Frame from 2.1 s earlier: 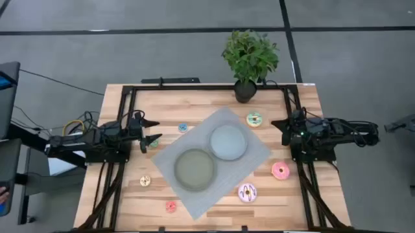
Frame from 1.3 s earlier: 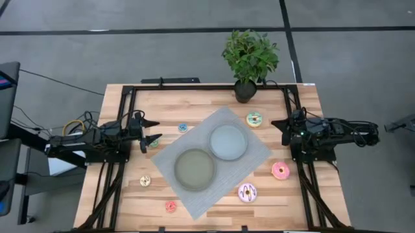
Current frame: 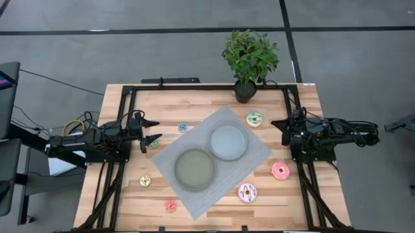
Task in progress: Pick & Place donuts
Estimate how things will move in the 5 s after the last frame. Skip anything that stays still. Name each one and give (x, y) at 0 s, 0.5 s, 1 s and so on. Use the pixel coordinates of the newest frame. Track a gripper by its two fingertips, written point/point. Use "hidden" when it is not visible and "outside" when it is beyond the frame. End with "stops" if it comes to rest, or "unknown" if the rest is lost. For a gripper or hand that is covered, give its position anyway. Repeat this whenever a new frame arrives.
robot's right gripper: (272, 122)/(272, 122) (272, 122)/(272, 122) (271, 122)/(271, 122) (271, 121)/(271, 121) (270, 116)/(271, 115) (263, 117)/(266, 111) (258, 117)/(263, 111) (260, 120)/(266, 113) (259, 123)/(266, 114) (259, 123)/(265, 115) (253, 118)/(261, 111)

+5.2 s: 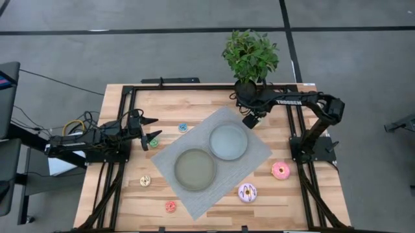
large mint green donut with brown drizzle: (254, 119) (254, 119) (254, 119) (254, 119) (250, 123) (239, 132) (233, 136) (235, 138) (235, 140) stops
robot's right gripper: (255, 119)/(263, 111) (254, 118)/(261, 111) (255, 121)/(262, 114) (255, 122)/(260, 118) (258, 120)/(261, 117) (243, 131)/(246, 128) (231, 136)/(233, 134) (236, 137)/(238, 134) (237, 142)/(241, 136) (247, 143)/(252, 136) (276, 165)/(281, 156)

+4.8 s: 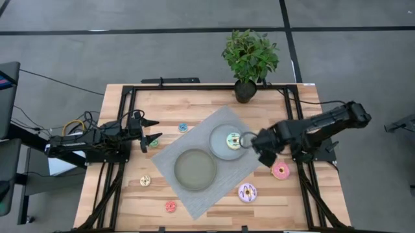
large pink donut: (280, 170) hidden (280, 170) (280, 170) (280, 170) (280, 170) (280, 170) (280, 171) (275, 170) (253, 158) (223, 138)
robot's right gripper: (270, 155)/(275, 147) (283, 171)/(288, 163) (283, 172)/(291, 165) (282, 171)/(290, 166) (284, 170)/(293, 166) (281, 169)/(291, 167) (281, 172)/(290, 168) (280, 172)/(289, 168) (276, 172)/(282, 169) (250, 158)/(256, 154) (223, 140)/(227, 137)

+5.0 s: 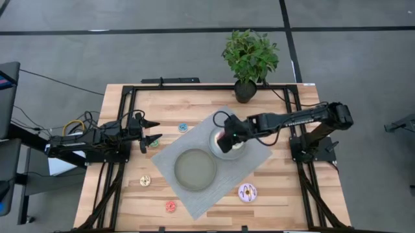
robot's right gripper: (223, 140)/(227, 137) (222, 133)/(225, 130) (220, 133)/(224, 128) (221, 134)/(225, 128) (224, 137)/(228, 130) (233, 152)/(235, 143) (250, 175)/(252, 165) (255, 190)/(257, 180) (251, 189)/(254, 180) stops

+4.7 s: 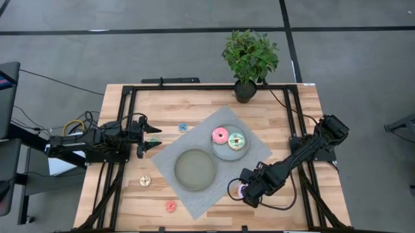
large lavender donut with dark drizzle: (247, 192) (247, 192) (247, 192) (247, 192) (238, 175) (228, 157) (224, 150) stops
robot's right gripper: (249, 191)/(253, 182) (250, 190)/(254, 181) (250, 193)/(254, 184) (249, 193)/(252, 186) (245, 190)/(246, 185) (226, 162)/(228, 157) (227, 147)/(229, 142) (226, 148)/(229, 142) (225, 144)/(229, 136) (238, 147)/(241, 138) (249, 155)/(251, 148)

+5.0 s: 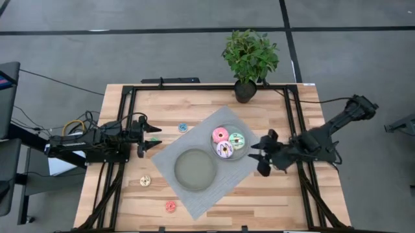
robot's left gripper: (162, 130)/(162, 141) (163, 128)/(164, 138) (166, 128)/(167, 139) (168, 128)/(169, 138) (173, 123)/(175, 134) (180, 122)/(184, 131) (183, 121)/(187, 130) (180, 117)/(186, 130) (180, 116)/(188, 128) (179, 119)/(188, 130) (180, 124)/(188, 135)
robot's right gripper: (249, 155)/(251, 148) (257, 148)/(260, 142) (251, 142)/(252, 135) (251, 136)/(251, 129) (258, 145)/(257, 138) stops

